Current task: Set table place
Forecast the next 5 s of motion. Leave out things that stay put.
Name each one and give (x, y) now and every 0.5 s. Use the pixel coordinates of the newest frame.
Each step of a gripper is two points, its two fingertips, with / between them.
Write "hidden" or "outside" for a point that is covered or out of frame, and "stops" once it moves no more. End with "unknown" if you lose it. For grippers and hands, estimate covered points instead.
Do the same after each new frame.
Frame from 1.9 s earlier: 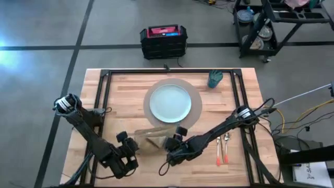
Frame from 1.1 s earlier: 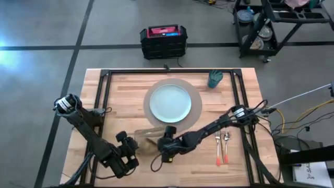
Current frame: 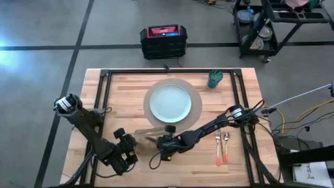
brown cloth napkin: (154, 140) (153, 141) (153, 140) (154, 140) (154, 140) (154, 140) (154, 139) (149, 138) (144, 136) (140, 135) (141, 135)
left gripper: (136, 142)/(137, 144) (134, 139)/(135, 141) (134, 137)/(136, 139) (134, 138)/(136, 140) (135, 138)/(136, 140) (136, 138)/(139, 145) (145, 143)/(147, 149) (147, 145)/(149, 150) (150, 147)/(151, 150) (151, 145)/(153, 147) (148, 127)/(153, 128)
right gripper: (158, 142)/(158, 144) (162, 136)/(161, 138) (163, 134)/(162, 136) (163, 133)/(162, 136) (162, 133)/(161, 135) (162, 133)/(161, 135) (170, 127)/(166, 132) (170, 134)/(166, 138) (169, 141)/(166, 145) (172, 143)/(170, 146) (190, 125)/(189, 128)

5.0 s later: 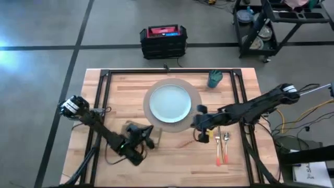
brown cloth napkin: (141, 135) (141, 135) (139, 132) (135, 124) (135, 125) (136, 131) (134, 138) (134, 134) (135, 119) (135, 112) (136, 112)
left gripper: (148, 126)/(153, 126) (139, 127)/(144, 130) (135, 131)/(137, 132) (133, 119)/(136, 121) (142, 120)/(145, 122) (142, 135)/(144, 137) (130, 137)/(132, 139) (131, 126)/(133, 128) (135, 111)/(136, 112) (137, 109)/(139, 110) (139, 119)/(141, 121)
right gripper: (192, 124)/(190, 126) (196, 120)/(195, 122) (194, 115)/(194, 117) stops

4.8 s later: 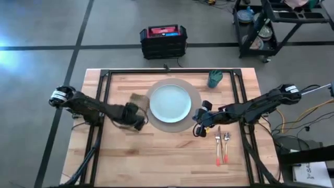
brown cloth napkin: (135, 112) (138, 112) (140, 113) (140, 113) (141, 114) (142, 116) (143, 120) (144, 123) stops
light blue plate: (170, 103) (170, 103) (170, 103) (170, 106) (171, 109) (173, 112) stops
round taupe placemat: (173, 105) (173, 105) (173, 105) (173, 107) (174, 111) (176, 114) stops
left gripper: (137, 117)/(139, 119) (143, 123)/(145, 125) (151, 125)/(153, 127) (152, 124)/(154, 126) (148, 125)/(149, 127) (142, 128)/(144, 129) (139, 131)/(141, 133) (138, 133)/(141, 134) (138, 121)/(141, 122) (140, 106)/(142, 107) (140, 98)/(141, 99)
right gripper: (193, 117)/(192, 119) (193, 117)/(192, 119) (192, 119)/(191, 121) (189, 122)/(188, 125) (189, 126)/(188, 129) (191, 130)/(189, 133) (192, 131)/(190, 134) (198, 125)/(195, 129) (215, 119)/(211, 123) (221, 133)/(215, 136) (221, 141)/(215, 143)

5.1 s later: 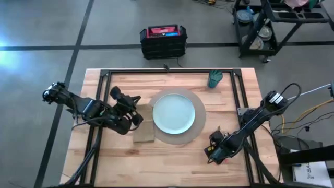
fork with orange handle: (218, 148) (209, 148) (178, 131) (147, 124) stops
left gripper: (140, 96)/(141, 98) (140, 99)/(141, 101) (132, 103)/(134, 105) (124, 102)/(126, 104) (124, 102)/(125, 103) (125, 103)/(127, 104) (125, 103)/(127, 104) (131, 107)/(133, 109) (147, 118)/(149, 120) (151, 117)/(153, 119) (151, 114)/(153, 116)
right gripper: (221, 143)/(216, 144) (211, 146)/(208, 147) (180, 132)/(178, 133) (148, 124)/(146, 125) (145, 124)/(143, 125) (146, 123)/(144, 124) (147, 124)/(143, 125) (172, 128)/(167, 129) (211, 132)/(205, 135) (230, 142)/(224, 145) (230, 144)/(226, 146)

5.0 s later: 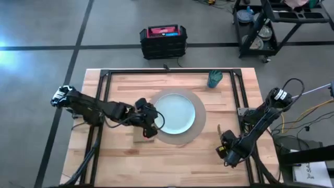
gold knife: (221, 142) (220, 142) (219, 143) (219, 143) (219, 143) (219, 143) (219, 143) (215, 146) (201, 119) (199, 114) (197, 116)
right gripper: (230, 144)/(226, 146) (225, 139)/(223, 140) (211, 125)/(209, 126) (202, 117)/(200, 118) (202, 116)/(200, 117) (209, 125)/(206, 126) (217, 136)/(213, 138) (217, 146)/(214, 147) (202, 121)/(200, 122) (200, 116)/(198, 117) (199, 117)/(196, 118)

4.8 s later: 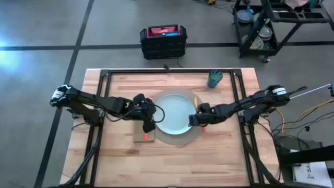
teal cup: (214, 79) (214, 79) (214, 79) (214, 79) (214, 80) (214, 84) (210, 87) (205, 88) stops
left gripper: (150, 109)/(152, 111) (149, 109)/(152, 111) (149, 108)/(151, 110) (149, 106)/(151, 107) (148, 103)/(151, 104) (148, 98)/(150, 99) (147, 95)/(149, 97) (147, 95)/(149, 97) (147, 95)/(149, 97) (146, 95)/(149, 97) (127, 108)/(127, 109)
right gripper: (199, 117)/(197, 118) (199, 118)/(195, 118) (200, 109)/(196, 111) (207, 88)/(203, 90) (215, 81)/(210, 78) (214, 84)/(209, 82) (210, 86)/(206, 84) (204, 87)/(200, 85) (204, 88)/(199, 85) (204, 87)/(197, 83) (224, 96)/(222, 100)

